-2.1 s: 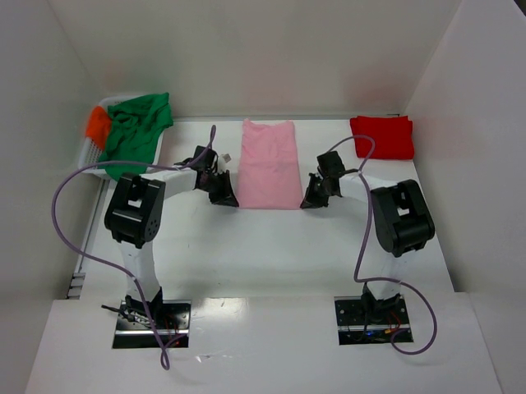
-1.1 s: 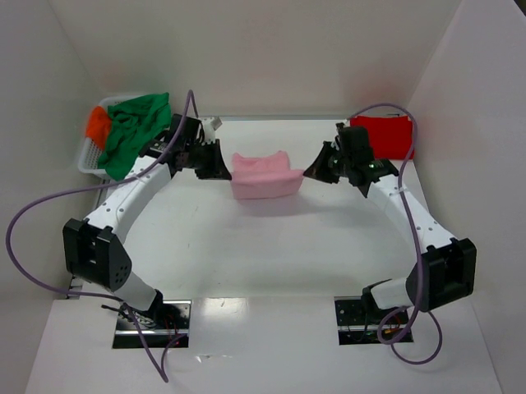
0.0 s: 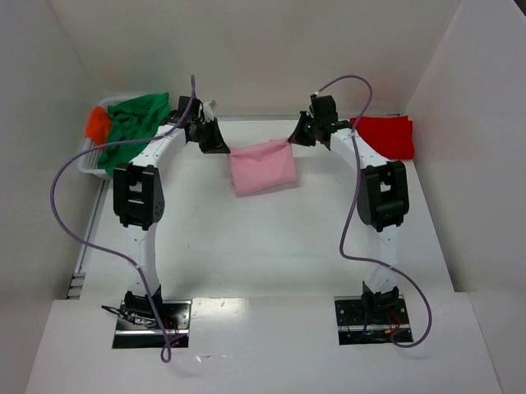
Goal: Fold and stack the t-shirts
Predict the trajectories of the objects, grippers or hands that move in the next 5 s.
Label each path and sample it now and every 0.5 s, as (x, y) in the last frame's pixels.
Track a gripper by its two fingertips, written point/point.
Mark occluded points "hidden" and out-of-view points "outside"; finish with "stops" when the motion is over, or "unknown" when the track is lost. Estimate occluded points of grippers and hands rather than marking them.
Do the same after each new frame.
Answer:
robot's left gripper: (229, 152)/(229, 152) (219, 143)/(230, 138) (218, 174)/(227, 169) (222, 178)/(227, 173) (227, 180)/(231, 176) (230, 181)/(233, 178) (234, 180)/(234, 180) (235, 190)/(235, 190) (239, 198)/(239, 197) (219, 168)/(227, 160) (235, 158)/(235, 158)
robot's right gripper: (290, 140)/(290, 140) (281, 125)/(285, 127) (279, 127)/(281, 128) (243, 142)/(243, 142) (236, 155)/(236, 155) (236, 155)/(236, 155) (236, 155)/(236, 155) (236, 156)/(236, 156) (237, 156)/(237, 156) (232, 141)/(242, 143) (274, 139)/(274, 139)

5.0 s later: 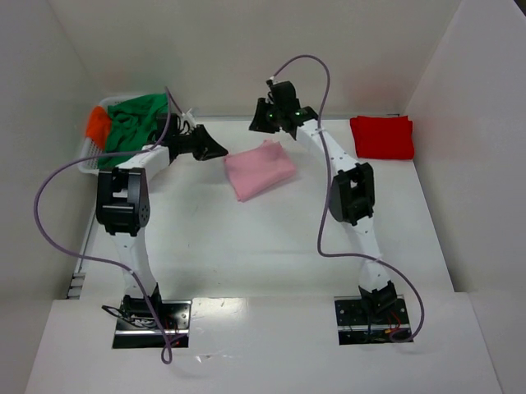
robot's left gripper: (226, 153)/(228, 152) (247, 158)/(247, 158) (241, 156)/(241, 156) (231, 144)/(232, 143) (248, 144)/(248, 144) (258, 181)/(258, 181) (243, 190)/(243, 190) (229, 194)/(229, 194) (219, 194)/(219, 194) (242, 167)/(242, 167) (264, 181)/(264, 181)
robot's right gripper: (250, 129)/(255, 130) (292, 159)/(292, 159) (288, 170)/(288, 170) (292, 180)/(293, 180) (286, 163)/(287, 163) (277, 163)/(277, 163) (273, 170)/(273, 170) (275, 180)/(275, 180) (276, 184)/(276, 184) (289, 160)/(289, 160) (279, 152)/(279, 152)

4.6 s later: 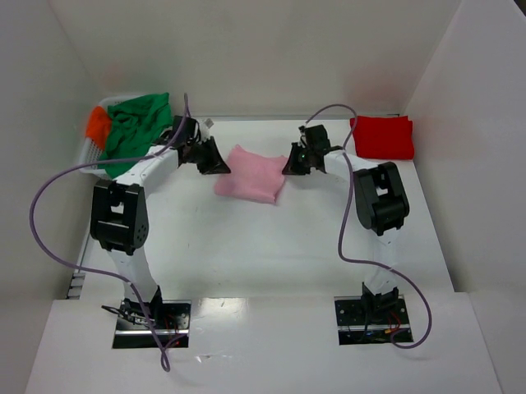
pink t-shirt: (251, 176) (251, 176) (251, 176) (251, 177) (251, 178) (251, 178) (250, 178) (249, 178) (247, 176) (244, 175) (288, 152)
robot's left gripper: (230, 172)/(230, 172) (261, 180)/(261, 180) (269, 187)/(269, 187) (269, 195)/(269, 195) (251, 177)/(256, 173) (212, 166)/(226, 162) (206, 175)/(223, 172) (212, 176)/(229, 173) (213, 177)/(229, 174) (205, 164)/(221, 160) (207, 164)/(222, 160)
robot's right gripper: (284, 172)/(284, 172) (283, 148)/(283, 148) (276, 165)/(276, 165) (272, 167)/(272, 167) (279, 147)/(279, 147) (282, 149)/(297, 156) (263, 180)/(283, 186) (264, 178)/(281, 184) (268, 179)/(270, 179) (283, 165)/(283, 165) (325, 120)/(325, 120)

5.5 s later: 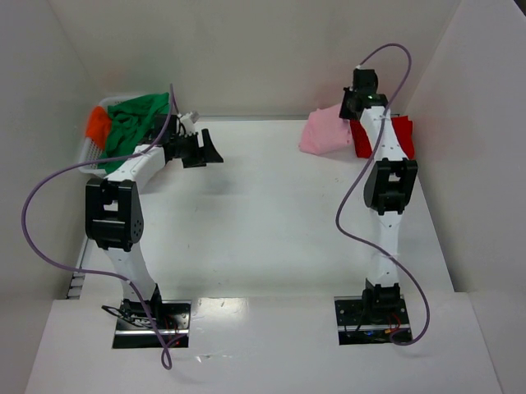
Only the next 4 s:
pink t-shirt: (327, 131) (366, 129) (383, 126) (386, 133) (389, 135) (393, 135) stops
robot's right gripper: (344, 116)/(344, 116) (393, 117)/(393, 117) (411, 115)/(411, 115) (403, 122)/(421, 128) (365, 117)/(388, 123) (336, 132)/(358, 136) (346, 138)/(364, 141) (353, 145)/(370, 149) (348, 119)/(371, 128)

